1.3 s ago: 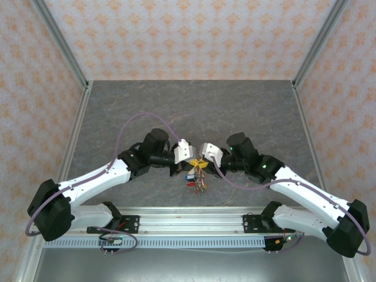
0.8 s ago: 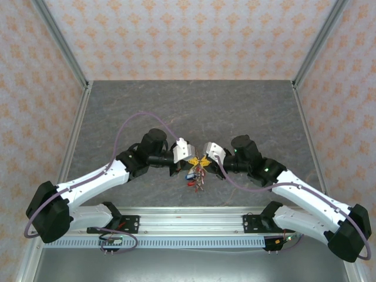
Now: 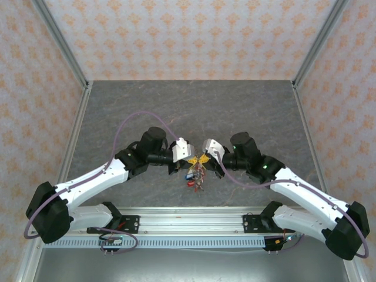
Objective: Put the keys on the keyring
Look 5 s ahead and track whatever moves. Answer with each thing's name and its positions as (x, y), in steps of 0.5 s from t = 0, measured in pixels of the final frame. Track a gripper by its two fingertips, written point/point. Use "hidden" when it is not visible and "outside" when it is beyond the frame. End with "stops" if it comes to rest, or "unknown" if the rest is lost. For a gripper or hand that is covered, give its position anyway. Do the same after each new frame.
robot's right gripper: (200, 161)/(200, 161) (201, 161)/(201, 161) (202, 161)/(203, 158) (204, 159)/(204, 159) (203, 161)/(203, 161) (205, 160)/(208, 154) (201, 159)/(203, 155) (203, 156)/(205, 152) (206, 155)/(209, 151) (201, 159)/(202, 157) (197, 160)/(198, 158)

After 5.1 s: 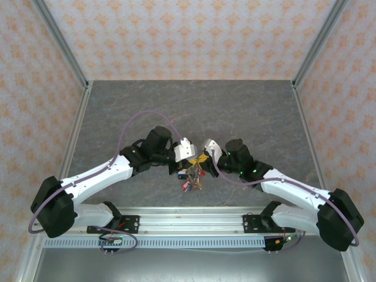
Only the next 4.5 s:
metal keyring with tagged keys: (193, 173) (194, 174) (196, 174) (197, 175) (201, 172) stops
robot's left gripper: (196, 162)/(196, 162) (192, 158)/(192, 158) (192, 161)/(192, 161) (209, 167)/(209, 167) (216, 165)/(217, 166) (214, 159)/(216, 161) (169, 124)/(180, 129) (132, 123)/(155, 126) (110, 132)/(134, 130) (108, 134)/(130, 132)
robot's right gripper: (198, 161)/(199, 159) (210, 157)/(212, 154) (212, 148)/(217, 145) (221, 143)/(227, 140) (230, 139)/(237, 138) (243, 141)/(251, 141) (245, 141)/(256, 141) (243, 141)/(257, 140) (253, 136)/(266, 137) (254, 136)/(268, 138)

